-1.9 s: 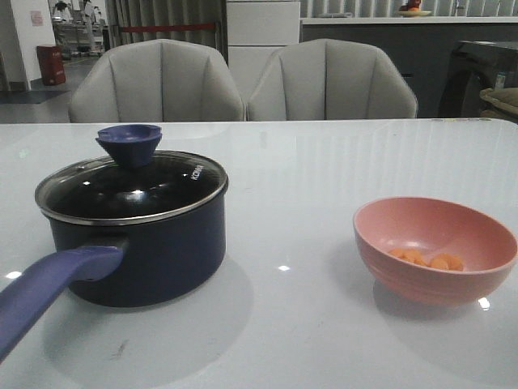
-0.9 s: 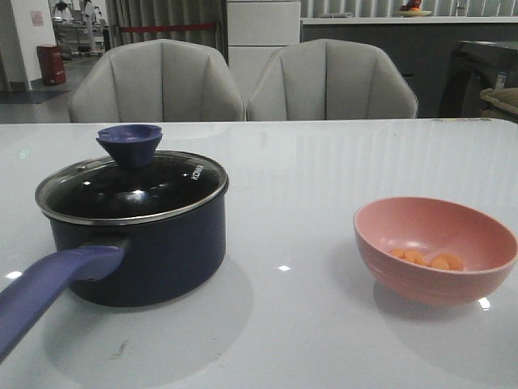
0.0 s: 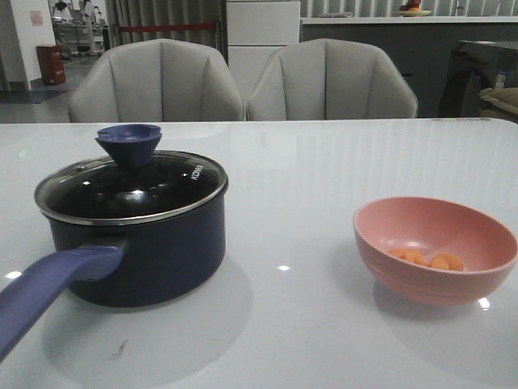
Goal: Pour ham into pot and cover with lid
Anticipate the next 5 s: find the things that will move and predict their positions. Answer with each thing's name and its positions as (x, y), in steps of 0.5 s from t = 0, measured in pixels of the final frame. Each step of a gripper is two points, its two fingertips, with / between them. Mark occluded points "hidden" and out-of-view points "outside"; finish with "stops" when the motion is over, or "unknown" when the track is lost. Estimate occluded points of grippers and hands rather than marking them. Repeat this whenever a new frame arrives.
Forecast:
glass lid with blue knob: (131, 182) (131, 182) (131, 182) (131, 182) (131, 182) (131, 182) (131, 182) (131, 182) (130, 170) (127, 152) (125, 134)
left gripper: outside outside outside outside outside (90, 125)/(180, 126) (88, 150)/(179, 152) (96, 162)/(175, 165) (95, 151)/(168, 155) (93, 133)/(165, 137) (90, 114)/(162, 120)

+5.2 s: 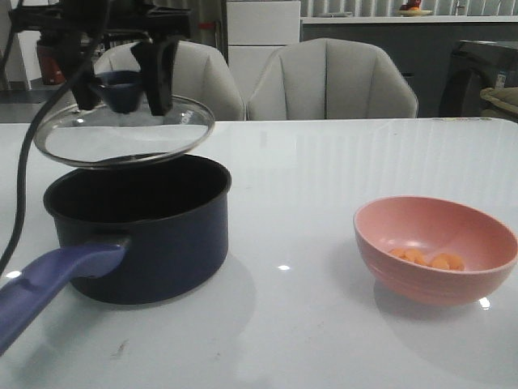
glass lid with blue knob: (124, 126) (36, 116) (2, 170) (3, 234) (7, 248) stops

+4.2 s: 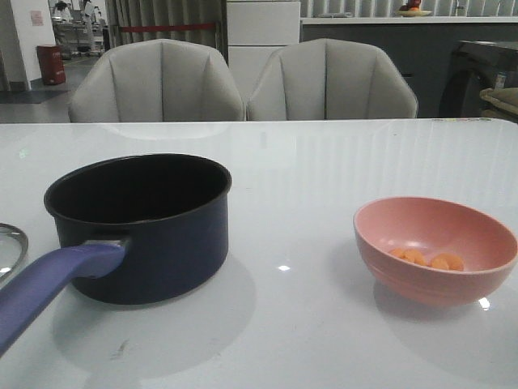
pink bowl: (435, 250) (435, 250) (435, 250) (435, 250) (435, 250) (435, 250) (440, 249) (371, 213) (284, 168) (197, 123) (142, 78)
orange ham slices: (427, 261) (427, 261) (427, 261) (427, 261) (427, 261) (427, 261) (430, 260) (364, 230) (281, 194) (198, 157) (143, 121)
right gripper: outside outside outside outside outside (481, 201)/(516, 206) (476, 249)/(509, 258) (411, 216)/(438, 223) (329, 167)/(354, 169) (247, 118)/(270, 116) (191, 76)/(215, 76)

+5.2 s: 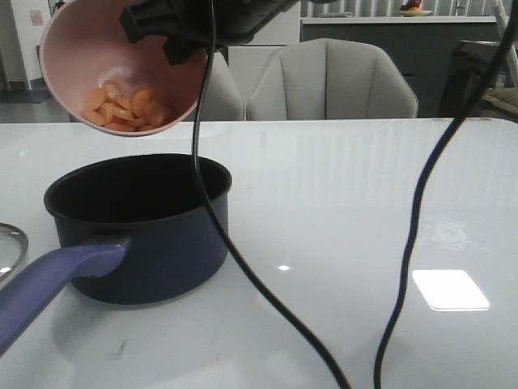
pink bowl: (124, 62) (126, 75) (142, 72) (147, 73) (122, 68) (131, 59) (150, 51) (242, 56) (376, 76) (447, 155) (439, 228)
orange ham slices: (125, 109) (119, 122) (141, 119) (158, 125) (136, 146) hidden hidden hidden hidden hidden hidden
right gripper: (172, 61)/(198, 62) (175, 78)/(202, 75) (160, 62)/(190, 70) (168, 90)/(194, 90) (148, 102)/(174, 101) (150, 88)/(176, 89) (164, 74)/(191, 76) (271, 58)/(302, 59) (411, 73)/(440, 77) (489, 156)/(513, 162) (477, 215)/(507, 220)

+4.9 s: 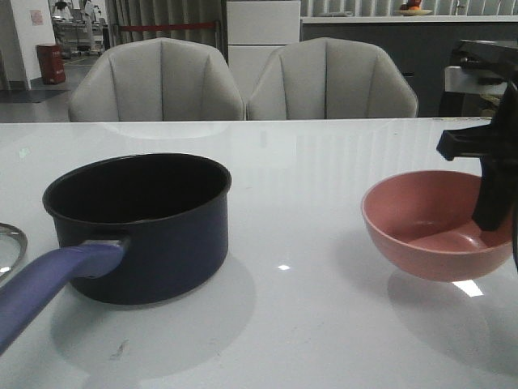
pink bowl: (441, 224) (432, 236) (429, 240) stops
right gripper: (484, 226)/(508, 232) (456, 183)/(503, 184) (448, 105)/(505, 104) outside outside outside outside outside outside outside outside

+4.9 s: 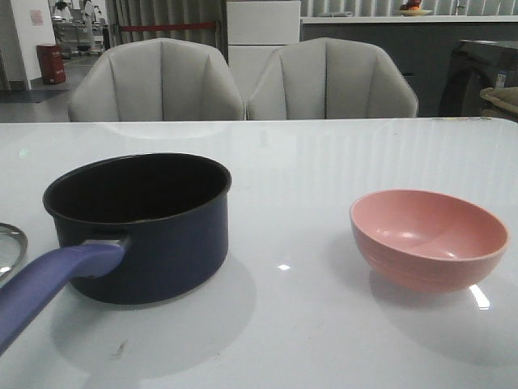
glass lid with blue knob: (10, 249) (10, 249) (9, 250) (10, 228) (43, 202) (95, 177) (133, 160) (131, 169) (130, 178) stops
left gripper: outside outside outside outside outside outside (101, 139)/(162, 142) (102, 146)/(165, 149) (92, 138)/(155, 142) (41, 79)/(98, 84) (0, 32)/(52, 38)

